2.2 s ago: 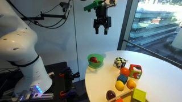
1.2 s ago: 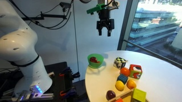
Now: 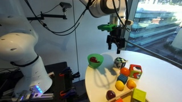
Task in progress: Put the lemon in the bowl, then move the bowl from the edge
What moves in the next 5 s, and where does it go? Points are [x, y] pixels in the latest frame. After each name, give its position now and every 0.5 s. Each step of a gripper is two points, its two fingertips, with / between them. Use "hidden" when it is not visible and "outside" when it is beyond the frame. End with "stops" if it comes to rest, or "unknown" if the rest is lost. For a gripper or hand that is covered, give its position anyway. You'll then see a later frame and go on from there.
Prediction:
gripper: [118, 54]/[110, 50] [118, 63]/[110, 57] [117, 72]/[110, 64] [117, 72]/[109, 64] [116, 75]/[109, 66] [118, 80]/[110, 71] [121, 81]/[112, 72] [123, 84]/[112, 75] [124, 88]/[114, 79] [124, 88]/[114, 79] [122, 88]/[115, 81]

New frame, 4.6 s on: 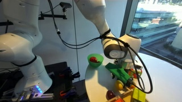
yellow lemon: [119, 85] [120, 83] [120, 80] [120, 73] [118, 69] [116, 65] [115, 63] [113, 62] [110, 57] [105, 54] [100, 52]
gripper: [124, 88]/[114, 79] [122, 88]/[115, 81] [125, 84]/[118, 77] [123, 76]/[116, 70] [119, 68]/[113, 63] [118, 67]/[112, 62] [118, 67]/[112, 62] [116, 65]/[110, 60] [113, 59]/[107, 55] [107, 55]/[102, 51] [103, 54]/[97, 51]

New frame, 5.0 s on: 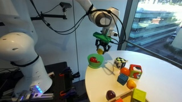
yellow lemon: [100, 52] [98, 53] [98, 56] [99, 58] [100, 60] [100, 60] [100, 60] [99, 60] [99, 60] [99, 61] [99, 63]
gripper: [103, 54]/[97, 51] [101, 56]/[95, 53] [101, 58]/[96, 55] [103, 59]/[95, 56] [102, 60]/[94, 55] [103, 60]/[95, 56] [104, 63]/[96, 58] [104, 64]/[97, 59] [104, 66]/[96, 61] [104, 69]/[96, 64] [106, 73]/[98, 67]

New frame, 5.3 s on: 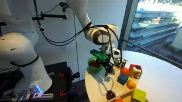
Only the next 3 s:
yellow lemon: [100, 63] [100, 65] [101, 67] stops
green bowl: [96, 65] [96, 66] [97, 68] stops
gripper: [106, 76]/[98, 70] [106, 81]/[99, 73] [109, 80]/[102, 72] [113, 71]/[106, 64] [113, 61]/[105, 55] [113, 53]/[104, 47] [115, 47]/[106, 43]

